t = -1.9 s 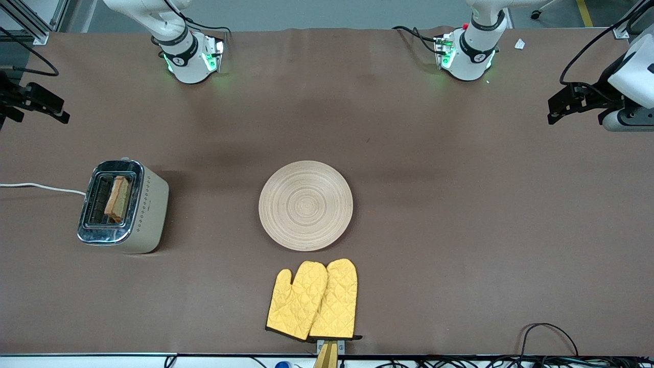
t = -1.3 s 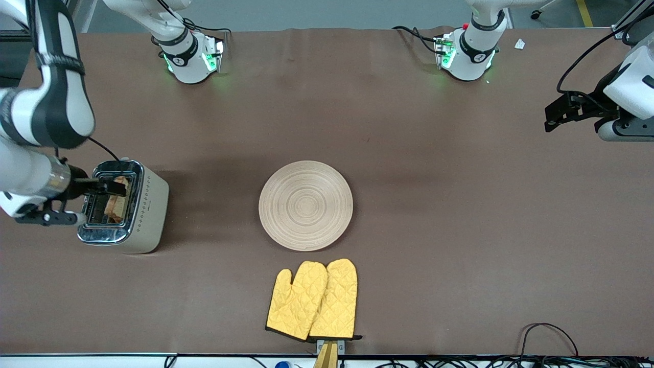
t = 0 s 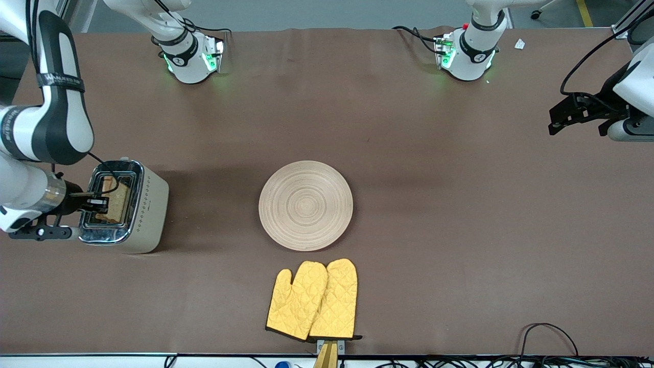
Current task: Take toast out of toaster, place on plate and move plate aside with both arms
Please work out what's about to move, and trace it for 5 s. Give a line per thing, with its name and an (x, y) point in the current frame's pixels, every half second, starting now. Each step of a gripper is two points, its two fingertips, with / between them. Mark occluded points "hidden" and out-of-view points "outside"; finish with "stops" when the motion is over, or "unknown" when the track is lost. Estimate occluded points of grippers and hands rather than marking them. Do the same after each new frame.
slice of toast: (115, 199) (113, 194) (185, 193) (243, 197) (278, 197) (293, 203) (293, 207) (289, 209) stops
round wooden plate: (306, 205) (306, 205) (306, 205) (306, 206) (303, 211) (298, 218) stops
robot's left gripper: (552, 131)/(597, 132) (550, 131)/(596, 133) (548, 128)/(594, 131) (544, 122)/(588, 125) (515, 135)/(552, 140) (481, 150)/(509, 156) (441, 169)/(464, 177) (390, 187)/(407, 194) (362, 203)/(375, 209) (339, 210)/(349, 214) (335, 217)/(342, 219)
robot's right gripper: (101, 209)/(103, 209) (90, 194)/(93, 194) (178, 194)/(181, 195) (244, 204)/(246, 204) (271, 202)/(273, 202) (290, 204)/(292, 205) (283, 207)/(299, 213) (218, 220)/(248, 230) (130, 213)/(163, 224) (60, 169)/(97, 175) (32, 134)/(74, 137)

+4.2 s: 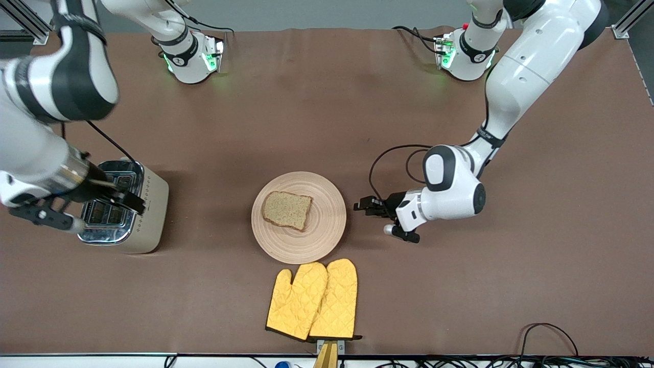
slice of toast: (287, 211) (287, 211) (287, 211) (321, 217) (365, 224) (419, 232) (476, 237) (472, 235) stops
round wooden plate: (298, 218) (298, 218) (298, 218) (334, 224) (381, 233) (437, 239) (497, 242) (490, 239) stops
robot's left gripper: (353, 207)/(365, 211) (339, 213)/(348, 217) (334, 217)/(338, 218) (335, 223)/(337, 224) (394, 233)/(395, 233) (488, 239)/(489, 239) (542, 231)/(542, 231) (525, 226)/(525, 226) (523, 226)/(523, 226) (565, 238)/(573, 237) (552, 257)/(566, 254)
robot's right gripper: (105, 200)/(138, 210) (43, 154)/(83, 157) (24, 127)/(67, 130) (14, 116)/(59, 120) (19, 122)/(64, 126) (24, 130)/(68, 134) (21, 128)/(64, 132) (16, 126)/(60, 131) (13, 124)/(58, 129) stops

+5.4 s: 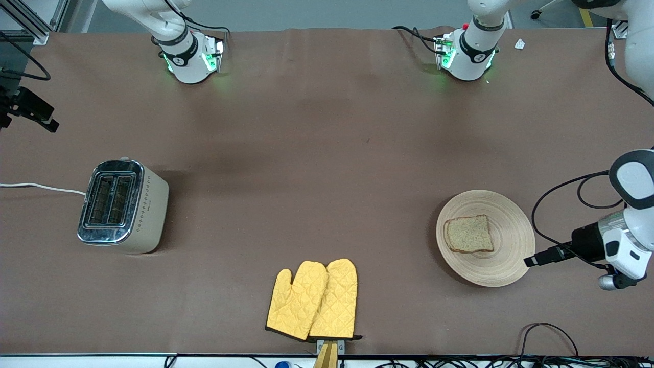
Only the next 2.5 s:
robot's left gripper: (527, 263)/(546, 256) (490, 235)/(518, 225) (479, 200)/(515, 192) (537, 135)/(584, 131) (552, 111)/(598, 111) (547, 111)/(591, 113)
robot's right gripper: (10, 124)/(54, 129) (9, 123)/(53, 128) (10, 120)/(54, 125) (10, 119)/(54, 124) (6, 113)/(51, 119) (2, 113)/(47, 118)

